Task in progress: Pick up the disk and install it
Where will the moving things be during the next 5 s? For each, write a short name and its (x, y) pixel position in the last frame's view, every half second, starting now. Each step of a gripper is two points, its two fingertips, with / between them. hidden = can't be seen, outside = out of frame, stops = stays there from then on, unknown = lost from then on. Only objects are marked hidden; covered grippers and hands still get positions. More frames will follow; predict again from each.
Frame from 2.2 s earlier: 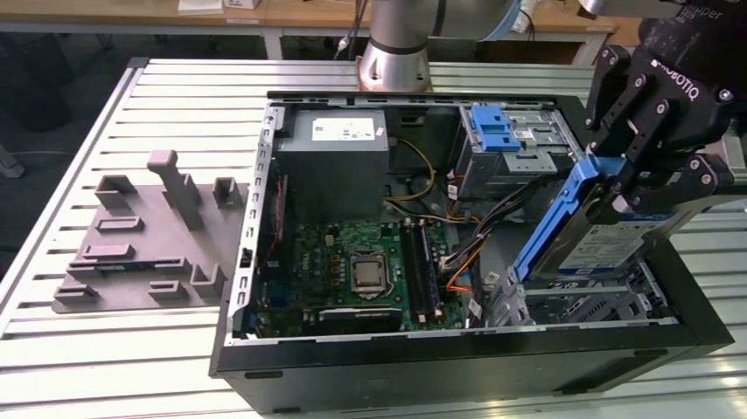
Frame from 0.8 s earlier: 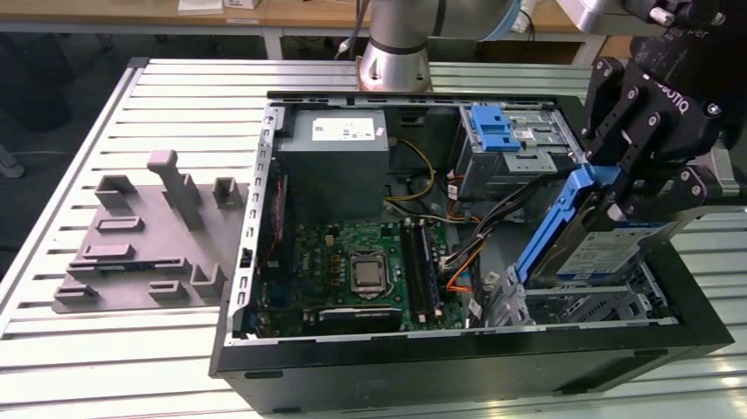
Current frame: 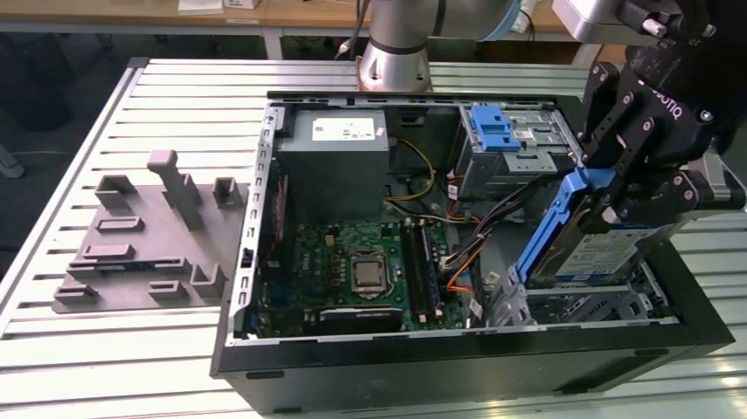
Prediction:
hard disk in blue caddy: (596, 236) (596, 236) (596, 236) (596, 236) (596, 237) (596, 237) (596, 237) (582, 255) (568, 273) (554, 291) (549, 298)
gripper: (578, 202)/(590, 229) (578, 202)/(590, 229) (578, 202)/(590, 229) (577, 199)/(590, 226) (575, 197)/(588, 224) (574, 199)/(586, 226) (573, 201)/(585, 227) (570, 199)/(586, 233) (566, 204)/(581, 238) (563, 214)/(574, 241) (564, 228)/(567, 237)

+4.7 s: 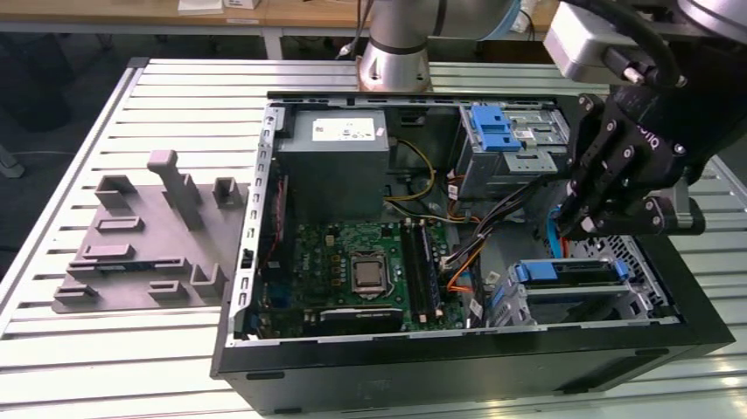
gripper: (563, 220)/(571, 240) (565, 233)/(566, 235) (565, 237)/(565, 238) (562, 241)/(562, 241) (562, 241)/(562, 241) (562, 241)/(562, 241) (567, 241)/(567, 241) (581, 240)/(581, 241) (597, 240)/(597, 241) (605, 239)/(605, 240) (608, 236)/(609, 237)

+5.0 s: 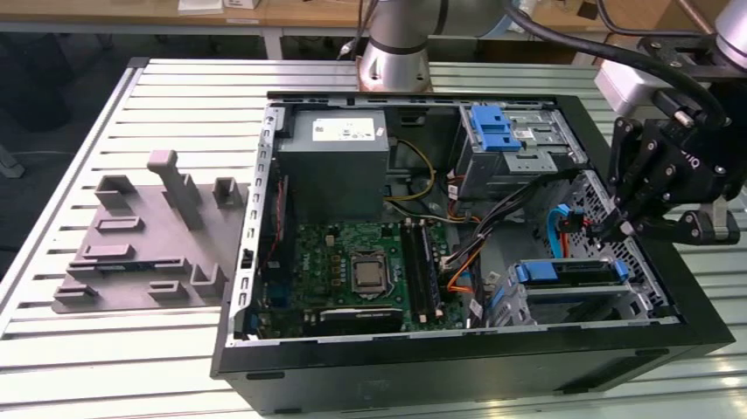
gripper: (608, 236)/(609, 237) (606, 228)/(606, 228) (600, 219)/(600, 220) (600, 220)/(600, 221) (596, 221)/(600, 228) (592, 220)/(598, 232) stops

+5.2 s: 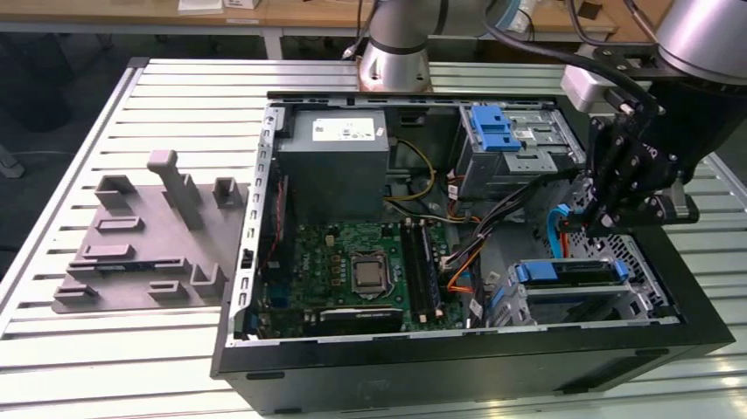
gripper: (588, 223)/(594, 234) (589, 226)/(592, 231) (589, 228)/(591, 233) (591, 242)/(594, 248) (592, 251)/(595, 256) (587, 252)/(590, 258) stops

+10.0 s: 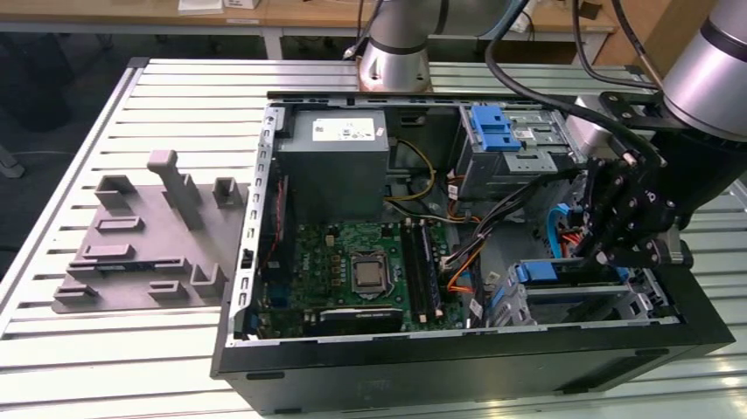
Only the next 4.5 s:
gripper: (584, 259)/(586, 265) (584, 255)/(589, 266) (587, 252)/(592, 263) (591, 256)/(591, 256) (591, 256)/(591, 256) (590, 255)/(590, 256) (586, 256)/(587, 256) (586, 256)/(586, 256) (589, 252)/(590, 252) (591, 248)/(591, 248)

